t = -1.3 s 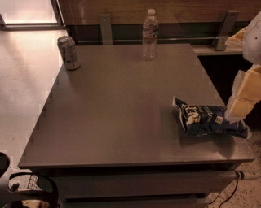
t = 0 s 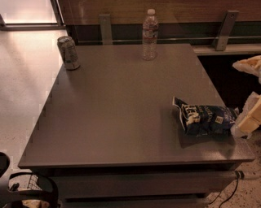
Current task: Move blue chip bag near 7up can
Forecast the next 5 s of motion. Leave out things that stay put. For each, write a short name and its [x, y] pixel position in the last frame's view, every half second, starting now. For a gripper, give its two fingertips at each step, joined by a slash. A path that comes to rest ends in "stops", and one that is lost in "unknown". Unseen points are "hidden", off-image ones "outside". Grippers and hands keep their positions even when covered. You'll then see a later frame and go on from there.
blue chip bag: [211, 119] [211, 119] [211, 119] [211, 119] [210, 119] [211, 119] [208, 113] [202, 103] [187, 82] [174, 67] [160, 52]
robot gripper: [235, 134]/[234, 65] [227, 139]/[226, 77] [217, 143]/[215, 87] [207, 143]/[206, 96] [199, 132]/[199, 106] [200, 127]/[200, 108] [195, 119]/[196, 102] [188, 108]/[190, 92] [173, 87]/[177, 70] [161, 72]/[164, 57] [148, 57]/[152, 43]

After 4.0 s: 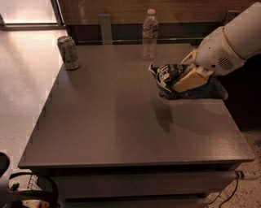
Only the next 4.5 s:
blue chip bag: [187, 82] [174, 67] [160, 52] [152, 42] [142, 40] [129, 40] [119, 41] [118, 41] [117, 43] [112, 61]
robot gripper: [173, 87]/[177, 70] [161, 72]/[164, 57] [148, 57]/[152, 43] [140, 46]/[143, 34] [132, 43]/[135, 32] [120, 43]/[123, 32] [111, 44]/[113, 34] [109, 44]/[112, 34] [108, 45]/[111, 35] [104, 54]/[110, 37]

